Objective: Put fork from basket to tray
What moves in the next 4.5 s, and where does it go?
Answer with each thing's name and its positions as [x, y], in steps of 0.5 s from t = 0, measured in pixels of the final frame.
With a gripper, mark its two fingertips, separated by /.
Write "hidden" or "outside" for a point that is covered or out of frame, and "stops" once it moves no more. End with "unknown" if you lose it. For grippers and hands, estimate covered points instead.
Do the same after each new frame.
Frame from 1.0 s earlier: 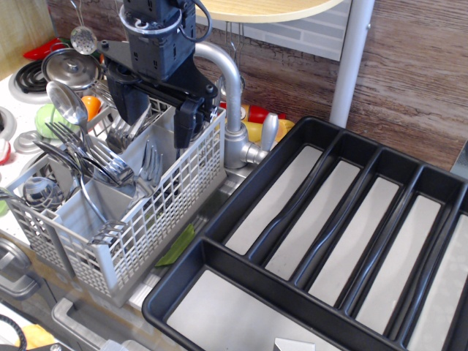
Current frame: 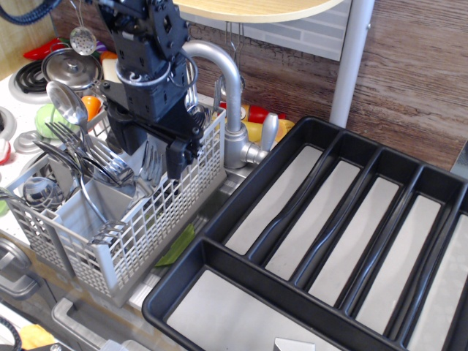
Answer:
silver metal fork: [131, 204] [132, 203] [143, 173] [168, 103] [226, 118] [261, 161] [281, 173] [300, 167] [312, 178] [320, 199]
black robot gripper: [129, 153]/[175, 178] [136, 158]/[167, 178] [140, 156]/[162, 170] outside [257, 67]/[295, 70] [263, 105]/[299, 109] [285, 123]/[318, 124] [306, 115]/[338, 114] [316, 125]/[349, 124] [303, 137]/[350, 135]

